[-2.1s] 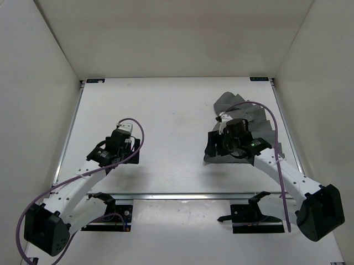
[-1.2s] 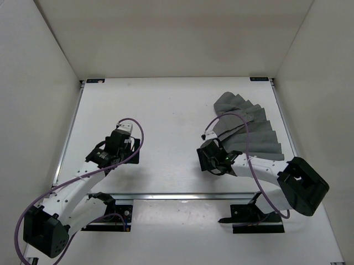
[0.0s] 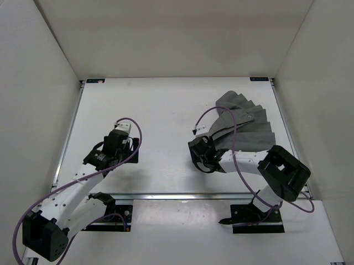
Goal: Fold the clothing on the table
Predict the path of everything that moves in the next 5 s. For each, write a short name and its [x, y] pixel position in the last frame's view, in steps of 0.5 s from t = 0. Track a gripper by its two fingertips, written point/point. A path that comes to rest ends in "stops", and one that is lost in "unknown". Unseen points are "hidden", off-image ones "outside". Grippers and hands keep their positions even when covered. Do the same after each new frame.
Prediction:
gray pleated skirt: [241, 128] [242, 126] [219, 144] [213, 146] [214, 142] [214, 142] [214, 142] [213, 142] [196, 142] [180, 141] [180, 141]
robot's left gripper: [118, 153]/[136, 155] [118, 152]/[136, 153] [122, 149]/[136, 151] [154, 131]/[160, 132] [198, 102]/[207, 107] [206, 118]/[213, 123] [212, 123]/[218, 128] [211, 125]/[211, 125] [169, 129]/[169, 129] [148, 140]/[152, 140] [152, 141]/[160, 141]
robot's right gripper: [195, 154]/[207, 151] [202, 151]/[204, 151] [179, 167]/[180, 166] [223, 160]/[225, 160] [228, 167]/[230, 167] [227, 168]/[229, 168] [227, 168]/[229, 168] [227, 168]/[229, 168] [223, 161]/[224, 162] [216, 154]/[217, 154] [216, 154]/[217, 154]

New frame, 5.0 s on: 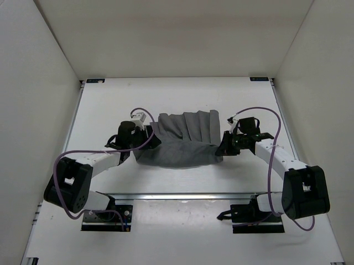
gray pleated skirt: [180, 141] [180, 141] [180, 141] [180, 141] [181, 141] [183, 142] [180, 139] [175, 130] [174, 112] [175, 107] [181, 133]
robot's left gripper: [152, 141]/[160, 141] [155, 136]/[163, 136] [153, 133]/[162, 133] [154, 134]/[163, 135] [159, 135]/[165, 135] [166, 138]/[166, 138] [161, 128]/[161, 128] [135, 106]/[135, 106] [137, 88]/[137, 88] [133, 77]/[133, 77] [139, 144]/[139, 144]
robot's right gripper: [216, 154]/[217, 154] [215, 153]/[217, 154] [215, 154]/[216, 154] [215, 154]/[216, 154] [214, 155]/[216, 155] [215, 155]/[216, 155] [215, 152]/[216, 152] [219, 130]/[220, 130] [207, 100]/[208, 100] [221, 87]/[222, 86] [216, 163]/[217, 163]

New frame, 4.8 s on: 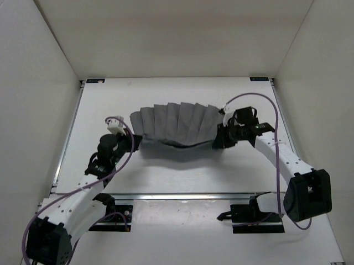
gray pleated skirt: [177, 128] [186, 140] [189, 138] [189, 135] [189, 135] [191, 135] [191, 135] [191, 135] [185, 135] [172, 136] [168, 138]
robot's left gripper: [141, 135]/[141, 135] [140, 144]/[140, 144] [150, 121]/[150, 121] [140, 117]/[151, 113] [136, 139]/[147, 135] [137, 148]/[148, 145] [146, 147]/[146, 147] [144, 147]/[148, 145] [144, 146]/[144, 146] stops
robot's right gripper: [213, 146]/[214, 146] [214, 163]/[216, 162] [214, 123]/[215, 124] [213, 111]/[220, 114] [228, 126]/[237, 129] [234, 137]/[244, 141] [232, 139]/[242, 144] [232, 139]/[234, 141] [223, 130]/[224, 130] [173, 128]/[174, 127] [153, 148]/[154, 148]

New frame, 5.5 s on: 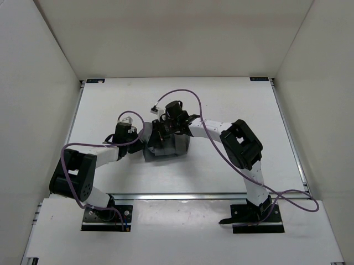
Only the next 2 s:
robot's left gripper: [144, 146]/[144, 146] [137, 142]/[141, 140] [134, 141]/[137, 139] [133, 144]/[139, 142] [125, 140]/[135, 136]
robot's right gripper: [147, 146]/[148, 146] [146, 153]/[149, 152] [151, 136]/[154, 134] [167, 141]/[172, 139] [179, 141]/[186, 138]

